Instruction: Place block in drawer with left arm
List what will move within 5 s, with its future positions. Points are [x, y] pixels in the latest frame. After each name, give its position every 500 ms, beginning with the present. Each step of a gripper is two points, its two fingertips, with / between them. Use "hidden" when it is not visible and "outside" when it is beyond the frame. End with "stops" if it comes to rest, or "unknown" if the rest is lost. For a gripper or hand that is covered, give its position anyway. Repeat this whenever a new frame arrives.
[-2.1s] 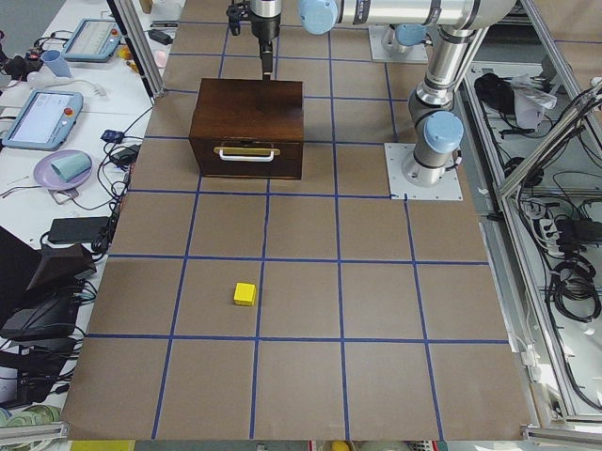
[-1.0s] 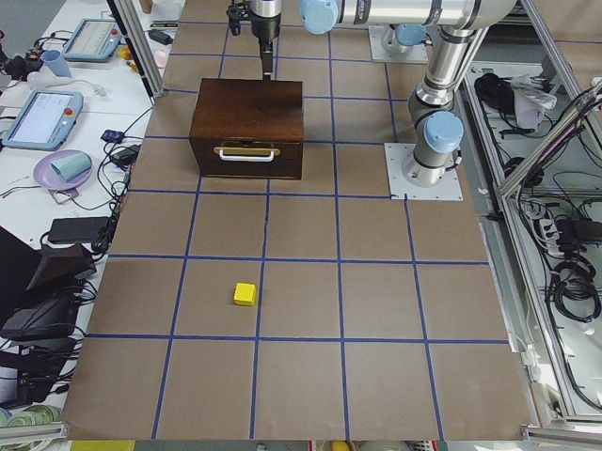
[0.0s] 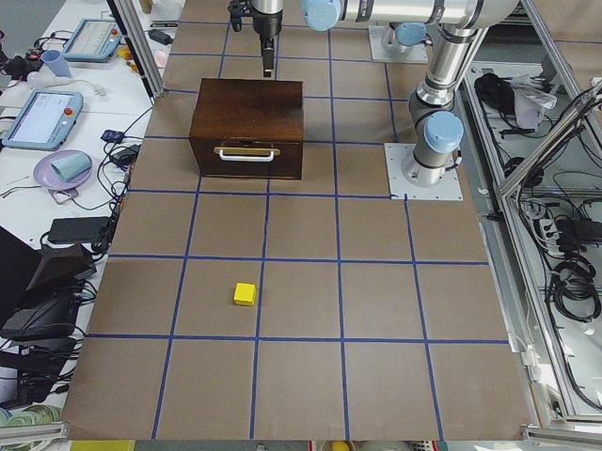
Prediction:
robot's left gripper: [267, 77]/[264, 57] [267, 77]/[265, 57] [262, 90]/[259, 70] [250, 127]/[252, 106] [245, 161]/[249, 138] [243, 177]/[247, 151] [243, 182]/[246, 155] [246, 181]/[248, 154] [250, 183]/[251, 157] [251, 184]/[251, 159] [248, 184]/[249, 162]

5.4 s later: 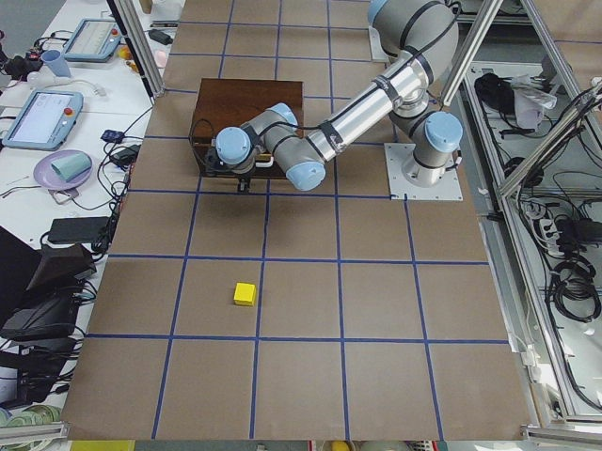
wooden drawer with white handle: [246, 142] [246, 148] [245, 152] [245, 157] [245, 159] [245, 161] stops
robot's left gripper: [247, 186]/[249, 164] [247, 193]/[249, 171] [248, 201]/[251, 179] [249, 206]/[251, 184] [249, 208]/[252, 187] [248, 211]/[251, 190] [248, 215]/[252, 193] [248, 216]/[252, 193] [248, 217]/[251, 190] [241, 220]/[244, 193] [241, 247]/[243, 219]

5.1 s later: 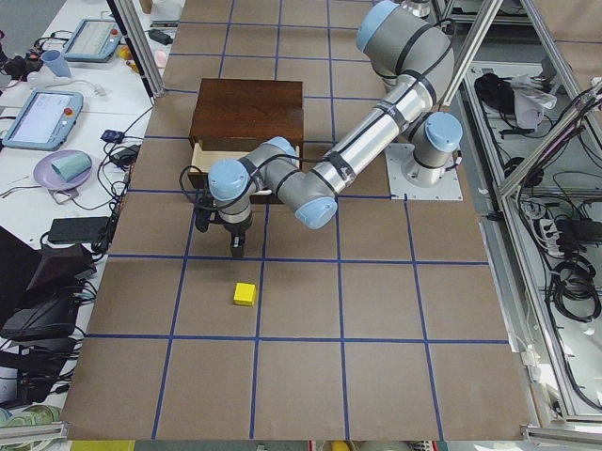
yellow block: [245, 294] [245, 294] [245, 294] [245, 294] [245, 294] [244, 278] [243, 252] [242, 224] [238, 185] [237, 163] [240, 159]
robot's left gripper: [241, 253]/[243, 225] [238, 283]/[242, 255] [237, 301]/[243, 273] [239, 307]/[247, 279] [240, 304]/[247, 284] [239, 299]/[245, 283] [240, 277]/[245, 261] [238, 233]/[242, 217] [235, 191]/[237, 177] [233, 164]/[235, 151] [238, 163]/[239, 149]

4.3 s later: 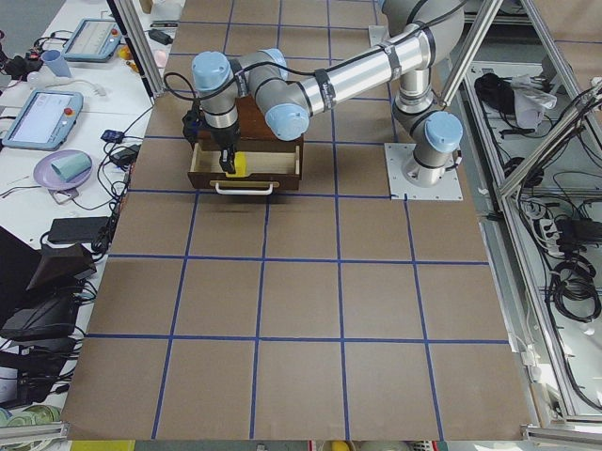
robot's left gripper: [233, 174]/[234, 160] [236, 161]/[238, 148] [239, 164]/[240, 151] [238, 167]/[240, 145] [241, 154]/[243, 131] [262, 123]/[261, 99] [278, 108]/[275, 85] [276, 84]/[275, 64] [279, 76]/[279, 56] [278, 75]/[279, 56] [273, 75]/[273, 56]

